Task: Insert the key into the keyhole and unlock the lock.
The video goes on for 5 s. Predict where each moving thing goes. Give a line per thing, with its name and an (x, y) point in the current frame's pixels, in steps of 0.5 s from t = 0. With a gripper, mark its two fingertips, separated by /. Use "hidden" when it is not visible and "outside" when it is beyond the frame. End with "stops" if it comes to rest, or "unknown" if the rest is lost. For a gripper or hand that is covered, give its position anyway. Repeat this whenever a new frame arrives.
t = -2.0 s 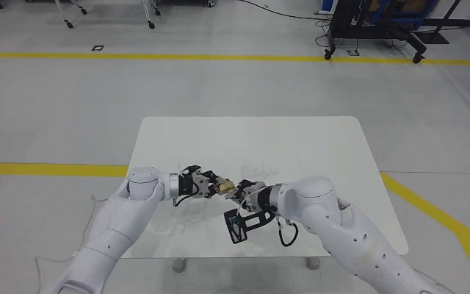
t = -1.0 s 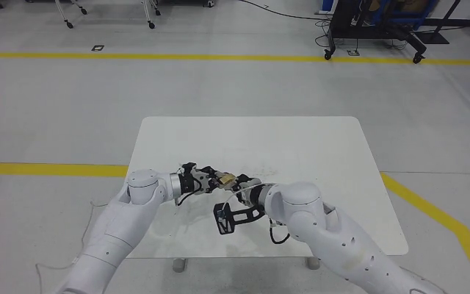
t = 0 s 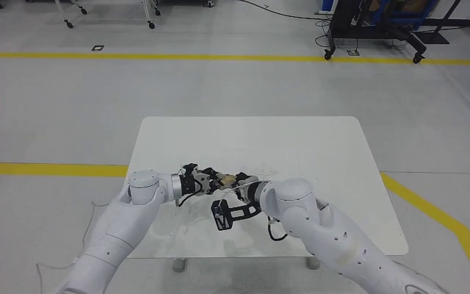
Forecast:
brass padlock: (227, 179) (224, 178) (224, 176) (221, 167) (223, 168) (213, 154) stops
small key: hidden hidden (228, 181) (226, 173) hidden (220, 160) stops
robot's left gripper: (231, 177)/(231, 177) (230, 176)/(230, 176) (227, 173)/(227, 172) (225, 162)/(225, 162) (226, 164)/(226, 164) (215, 148)/(215, 148) (213, 146)/(213, 146) (216, 148)/(216, 147) (217, 148)/(217, 148) (217, 149)/(217, 149) (211, 144)/(211, 144)
robot's right gripper: (231, 183)/(231, 183) (226, 183)/(226, 182) (227, 195)/(230, 154) (223, 183)/(223, 182) (225, 176)/(225, 176) (223, 187)/(231, 158) (224, 199)/(234, 154) (221, 176)/(227, 157) (221, 173)/(226, 156) (224, 164)/(224, 163) (227, 159)/(227, 158)

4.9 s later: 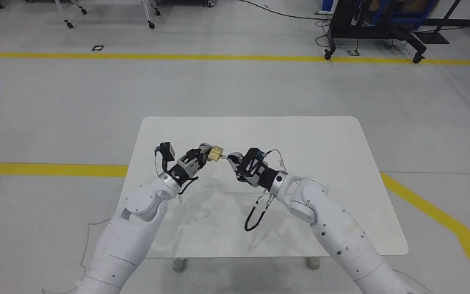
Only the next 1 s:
brass padlock: (214, 153) (211, 160) (239, 167)
small key: (224, 157) (211, 171) (243, 176)
robot's left gripper: (211, 144)/(211, 144) (214, 146)/(214, 146) (239, 155)/(240, 155)
robot's right gripper: (227, 158)/(227, 158) (234, 160)/(251, 136) (261, 154)/(288, 124)

